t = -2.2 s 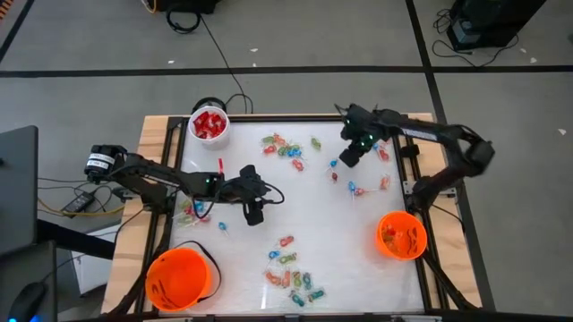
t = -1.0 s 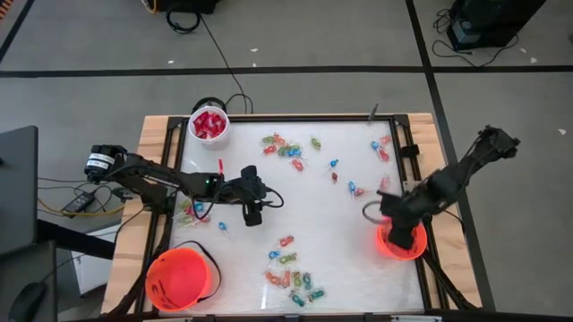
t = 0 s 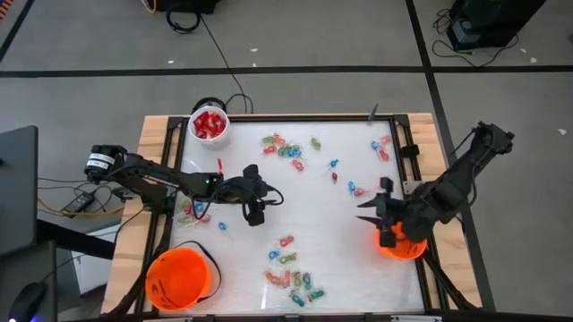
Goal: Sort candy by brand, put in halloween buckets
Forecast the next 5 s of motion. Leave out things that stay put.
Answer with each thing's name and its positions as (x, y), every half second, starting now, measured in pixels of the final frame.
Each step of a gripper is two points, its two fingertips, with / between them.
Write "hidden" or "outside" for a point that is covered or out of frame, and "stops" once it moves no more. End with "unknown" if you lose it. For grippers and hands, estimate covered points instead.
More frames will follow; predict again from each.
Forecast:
robot's left gripper: (275, 190)/(276, 201) (274, 191)/(276, 201) (274, 191)/(276, 201) (276, 190)/(277, 200) (285, 181)/(286, 191) (302, 154)/(304, 163) (297, 138)/(300, 145) (271, 126)/(276, 131) (270, 125)/(274, 130) (275, 133)/(278, 138) (278, 140)/(278, 140)
robot's right gripper: (358, 217)/(358, 207) (344, 205)/(342, 196) (340, 190)/(339, 181) stops

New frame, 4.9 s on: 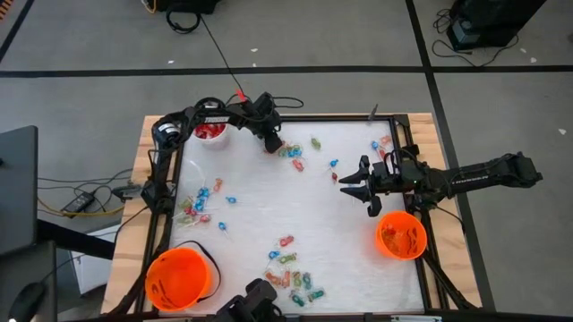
orange wrapped candy: (280, 141) (283, 139) hidden (282, 171) (299, 172) (307, 182) (306, 185) (334, 186) hidden hidden hidden
robot's left gripper: (277, 139)/(278, 141) (279, 139)/(279, 139) (291, 151)/(291, 151) (277, 166)/(277, 166) (299, 170)/(299, 170) (305, 179)/(305, 179) (305, 179)/(305, 180) (293, 171)/(294, 180) (273, 147)/(277, 154) (266, 152)/(270, 159) (267, 151)/(271, 158)
robot's right gripper: (340, 190)/(339, 181) (340, 190)/(339, 181) (341, 186)/(340, 178) (338, 167)/(340, 159) (334, 165)/(337, 158) (315, 183)/(317, 172) (304, 191)/(304, 183) (326, 191)/(326, 191) (378, 198)/(379, 197) (399, 222)/(400, 221) (394, 235)/(394, 234)

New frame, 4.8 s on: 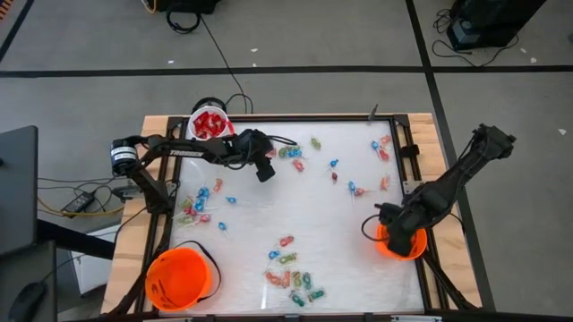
blue lollipop: (375, 147) (375, 147) (375, 147) hidden hidden hidden (375, 147) (374, 146) (374, 146) (356, 147) (338, 156)
robot's left gripper: (267, 151)/(271, 158) (270, 149)/(274, 156) (270, 149)/(274, 156) (272, 147)/(276, 154) (271, 148)/(275, 155) (270, 149)/(274, 156) (269, 149)/(273, 157) (265, 146)/(268, 154) (261, 140)/(265, 148) stops
robot's right gripper: (396, 236)/(396, 235) (386, 241)/(388, 236) (395, 239)/(397, 231) (386, 172)/(391, 167) (374, 147)/(379, 144) (373, 146)/(379, 143) (373, 131)/(379, 130) (369, 132)/(376, 134) (372, 147)/(378, 146) (354, 152)/(360, 151) (370, 136)/(375, 134)

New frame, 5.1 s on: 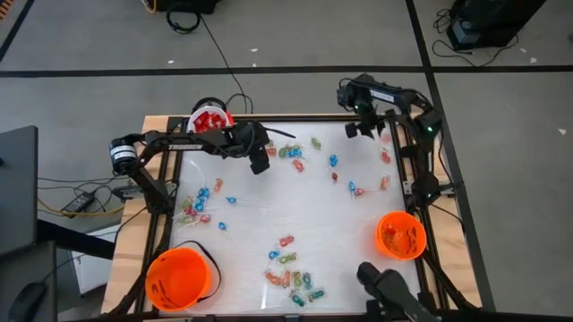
orange wrapped candy: (385, 139) (385, 139) (385, 139) (384, 139) (374, 141) (363, 145) (357, 148) hidden hidden hidden hidden
robot's left gripper: (259, 144)/(263, 151) (259, 144)/(262, 151) (259, 144)/(262, 151) (259, 143)/(263, 151) (259, 144)/(262, 151) (259, 144)/(262, 151) (256, 145)/(260, 153) (267, 143)/(271, 151) (292, 154)/(294, 163) (283, 150)/(286, 158) (283, 146)/(286, 154)
robot's right gripper: (374, 140)/(379, 138) (379, 143)/(384, 140) (379, 146)/(384, 143) (384, 137)/(387, 135) (380, 142)/(381, 141) (358, 151)/(360, 150) (355, 146)/(362, 141) (355, 157)/(355, 156) (340, 157)/(340, 156) (380, 208)/(380, 208) (399, 228)/(400, 227)

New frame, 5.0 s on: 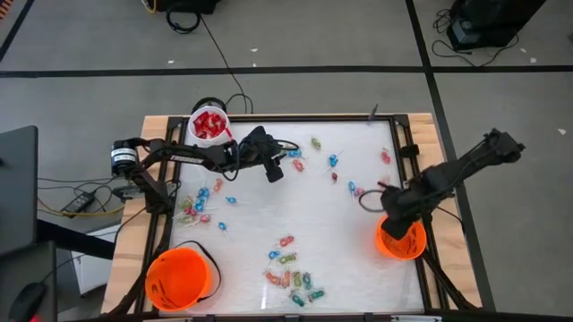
red-orange wrapped candy: (386, 157) (386, 157) (386, 157) (386, 157) (386, 157) (386, 157) hidden hidden hidden hidden (399, 237)
robot's left gripper: (283, 146)/(286, 154) (281, 143)/(284, 151) (281, 143)/(284, 151) (273, 151)/(276, 159) (273, 151)/(276, 159) (273, 151)/(276, 159) (273, 151)/(275, 159) (270, 152)/(273, 160) (270, 152)/(273, 161) (270, 152)/(273, 161) (274, 159)/(276, 167)
robot's right gripper: (399, 228)/(400, 227) (401, 240)/(406, 233) (380, 193)/(387, 187) (373, 163)/(381, 159) (382, 160)/(390, 156) (384, 162)/(388, 160) (376, 170)/(376, 170) (396, 207)/(397, 207) (399, 231)/(399, 230) (400, 238)/(405, 234) (373, 202)/(379, 199)

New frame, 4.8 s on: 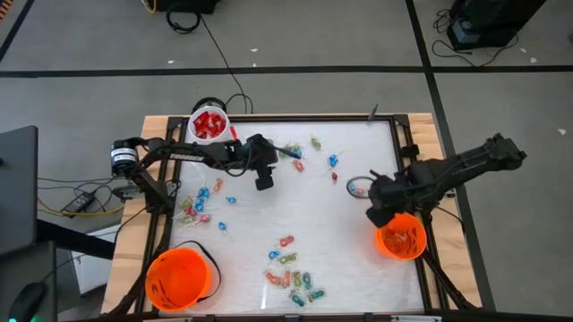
orange wrapped candy: hidden (385, 182) (385, 182) (385, 182) hidden hidden hidden (401, 235) stops
robot's right gripper: (383, 219)/(389, 215) (381, 179)/(388, 177) (385, 183)/(392, 181) (381, 186)/(385, 184) (368, 189)/(369, 189) (385, 216)/(385, 216) (403, 231)/(405, 229) (368, 223)/(370, 214) (326, 167)/(330, 162) (314, 143)/(318, 139) (315, 146)/(317, 144)

